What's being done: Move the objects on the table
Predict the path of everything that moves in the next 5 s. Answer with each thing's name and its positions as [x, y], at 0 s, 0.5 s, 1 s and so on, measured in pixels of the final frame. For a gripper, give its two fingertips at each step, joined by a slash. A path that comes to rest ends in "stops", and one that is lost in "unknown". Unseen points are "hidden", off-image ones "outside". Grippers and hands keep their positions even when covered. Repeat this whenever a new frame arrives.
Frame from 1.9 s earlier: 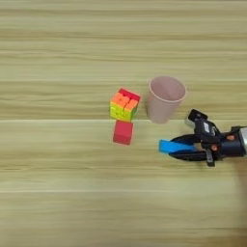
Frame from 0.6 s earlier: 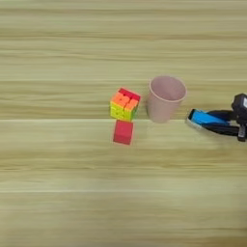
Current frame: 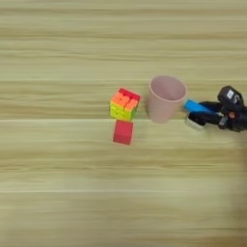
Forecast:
black robot gripper: [196, 104]/[191, 113] [195, 101]/[189, 111] [196, 91]/[186, 108] [197, 81]/[183, 105] [204, 65]/[187, 91] [207, 49]/[188, 78] [202, 40]/[182, 73] [181, 45]/[164, 85] [160, 62]/[148, 106] [146, 92]/[141, 137] [139, 114]/[137, 155]

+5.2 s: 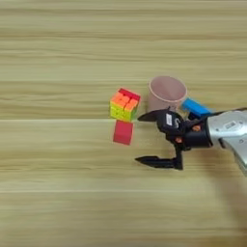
red cube: [123, 132] [123, 132] [123, 132] [123, 133] [121, 134] [121, 136] [123, 135] [127, 152] [129, 171] [131, 189] [130, 197]
black robot gripper: [137, 119]/[135, 159] [134, 119]/[129, 155] [127, 119]/[121, 154] [124, 122]/[117, 154] [123, 126]/[118, 150] [123, 127]/[118, 147] [125, 125]/[121, 146] [127, 139]/[127, 164] [126, 157]/[131, 184] [126, 176]/[135, 203] [125, 183]/[134, 211]

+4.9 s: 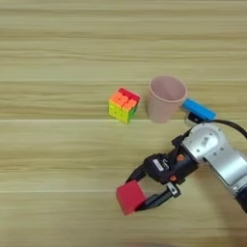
black robot gripper: [125, 183]/[135, 210] [123, 176]/[136, 209] [129, 157]/[143, 197] [143, 132]/[152, 174] [164, 104]/[168, 146] [183, 80]/[182, 122] [193, 79]/[187, 115] [200, 79]/[189, 110] [195, 83]/[183, 113] [190, 86]/[177, 115] [183, 89]/[169, 117]

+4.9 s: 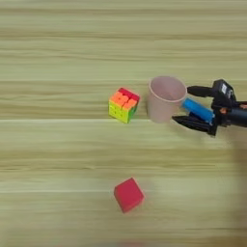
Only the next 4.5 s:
pink plastic cup: [166, 99] [166, 99] [166, 99] [166, 91] [146, 89] [121, 119] [120, 130] [119, 138] stops
black robot gripper: [185, 89]/[172, 117] [174, 88]/[160, 114] [166, 90]/[152, 113] [166, 80]/[152, 103] [144, 75]/[131, 108] [117, 100]/[111, 140] [118, 113]/[112, 151] [117, 120]/[112, 157] [117, 120]/[113, 163] [126, 117]/[124, 159]

